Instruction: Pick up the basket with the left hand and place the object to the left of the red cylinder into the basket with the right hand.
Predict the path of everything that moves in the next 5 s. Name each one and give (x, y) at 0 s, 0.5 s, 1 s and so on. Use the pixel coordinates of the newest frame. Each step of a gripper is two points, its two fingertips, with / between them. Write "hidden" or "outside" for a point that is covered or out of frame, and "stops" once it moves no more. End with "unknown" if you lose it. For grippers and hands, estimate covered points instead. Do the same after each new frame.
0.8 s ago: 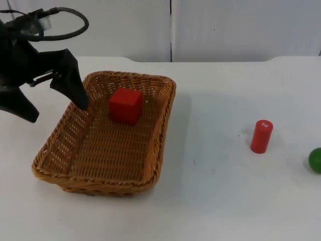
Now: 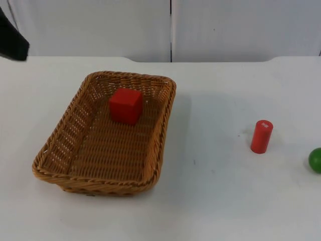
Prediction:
right black gripper: outside outside outside (269, 99)/(301, 47) (307, 116)/(320, 70) outside outside outside outside outside outside

